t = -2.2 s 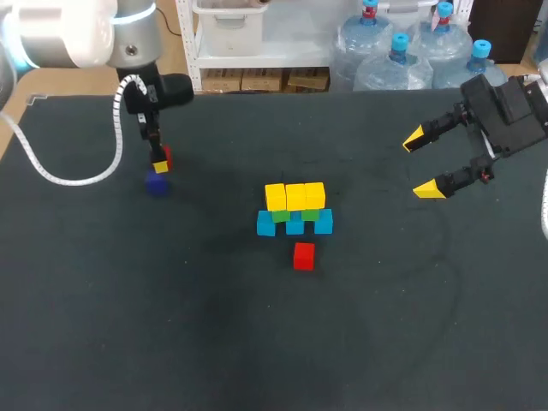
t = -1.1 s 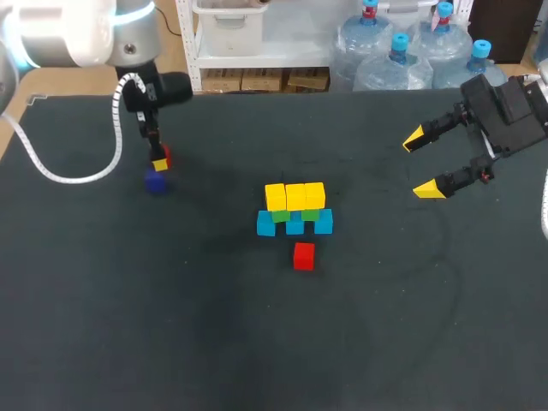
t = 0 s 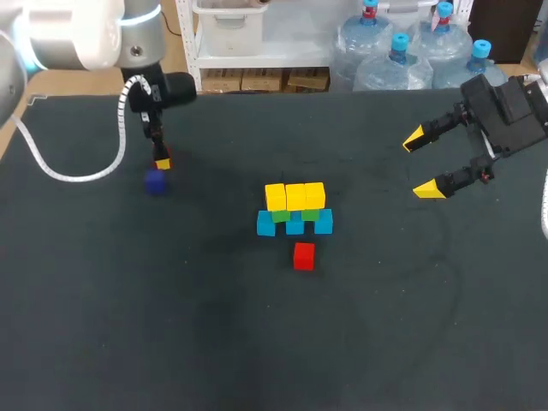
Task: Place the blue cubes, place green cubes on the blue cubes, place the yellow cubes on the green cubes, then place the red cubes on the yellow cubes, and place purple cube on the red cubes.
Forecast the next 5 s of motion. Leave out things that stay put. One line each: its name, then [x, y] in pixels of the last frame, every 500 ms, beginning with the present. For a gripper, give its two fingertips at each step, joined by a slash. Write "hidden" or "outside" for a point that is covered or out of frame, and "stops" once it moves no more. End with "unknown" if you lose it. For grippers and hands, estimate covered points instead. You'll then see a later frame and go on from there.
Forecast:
red cube: [162, 158] [162, 159] [177, 152] [193, 145] [196, 149] [209, 171] [216, 184] [214, 183] [230, 171] [275, 170] [289, 156]
robot's left gripper: [158, 141]/[163, 166] [158, 150]/[161, 164] [169, 149]/[171, 157] [187, 136]/[188, 145] [190, 142]/[191, 152] [206, 166]/[208, 181] [215, 176]/[214, 194] [211, 178]/[211, 196] [231, 162]/[228, 180] [276, 160]/[273, 179] [289, 147]/[286, 163]

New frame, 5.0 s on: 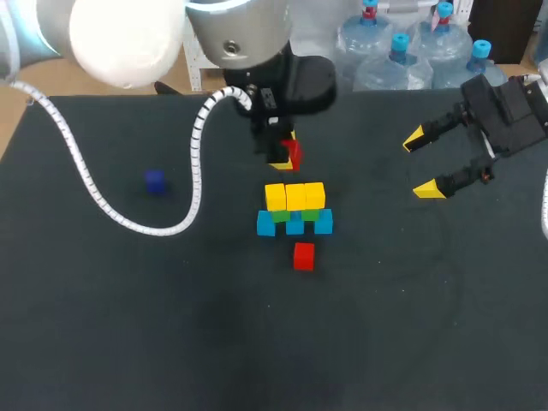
red cube: [289, 156] [294, 166] [302, 176] [306, 180] [296, 185] [291, 188] [293, 188] [294, 189] [290, 187] stops
robot's left gripper: [289, 147]/[286, 163] [286, 150]/[282, 166] [307, 168]/[305, 184] [302, 174]/[302, 189] [290, 182]/[290, 197] [291, 182]/[290, 196] [291, 182]/[291, 196] [294, 184]/[293, 197] [290, 183]/[289, 196] stops

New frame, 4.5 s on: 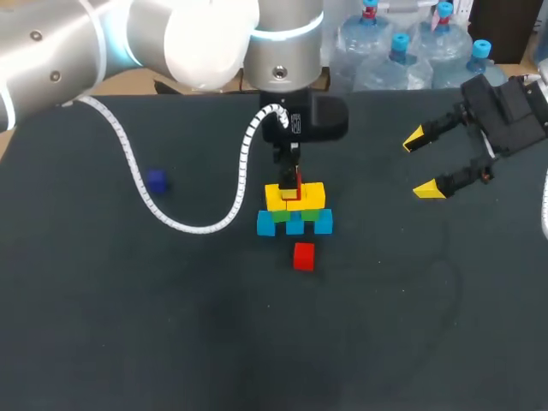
robot's left gripper: [291, 181]/[290, 194] [288, 180]/[288, 192] [288, 178]/[287, 190] [286, 179]/[286, 191] [287, 173]/[286, 194] [297, 135]/[292, 176] [280, 118]/[271, 173] [236, 126]/[235, 192] [216, 128]/[223, 196] [185, 124]/[194, 184] [179, 124]/[187, 182]

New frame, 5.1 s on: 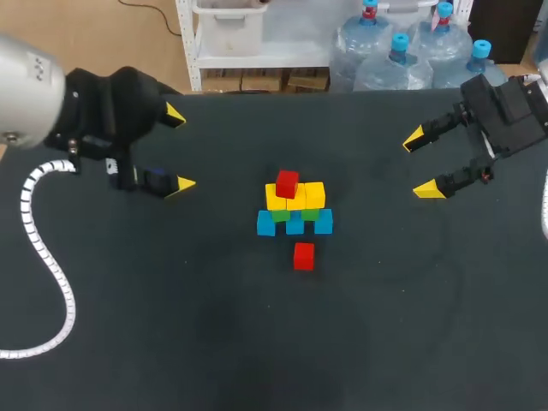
robot's left gripper: [180, 124]/[187, 181] [168, 126]/[177, 176] [162, 117]/[170, 166] stops
robot's right gripper: [416, 191]/[407, 149] [416, 191]/[407, 149] [416, 191]/[407, 149] [410, 215]/[399, 170] [394, 271]/[383, 220] [387, 274]/[373, 224] [363, 297]/[350, 248] [344, 313]/[332, 265] [332, 305]/[321, 260] [333, 299]/[322, 254] [330, 297]/[318, 252]

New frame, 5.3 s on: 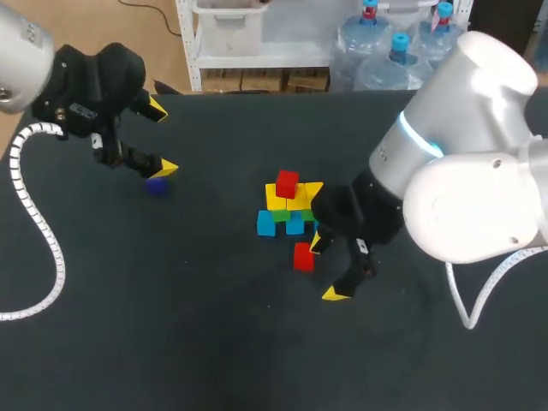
robot's right gripper: [328, 296]/[316, 252] [328, 291]/[317, 247] [326, 287]/[316, 244] [325, 284]/[316, 239] [320, 280]/[310, 236] [318, 279]/[307, 237] [314, 281]/[305, 239] [313, 287]/[304, 244] [312, 290]/[303, 247] [308, 287]/[301, 244] [310, 283]/[303, 240]

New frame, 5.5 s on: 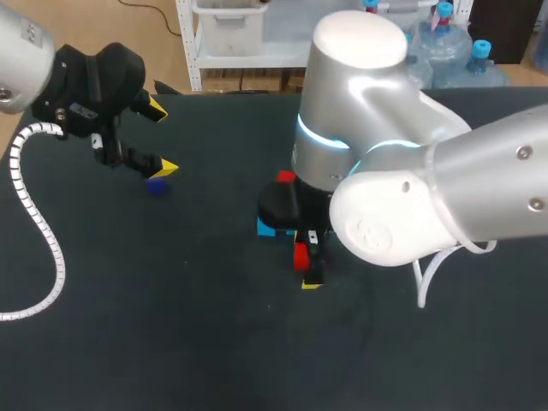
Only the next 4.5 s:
red cube: [304, 256] [304, 256] [304, 258] [309, 264] [310, 265] [310, 265] [310, 266] stops
robot's right gripper: [309, 286]/[302, 243] [308, 285]/[301, 243] [308, 282]/[302, 249] [308, 276]/[304, 255] [315, 291]/[307, 249] [317, 296]/[308, 255] [318, 297]/[308, 256] [314, 284]/[309, 263] [312, 281]/[309, 267] [321, 267]/[318, 252]

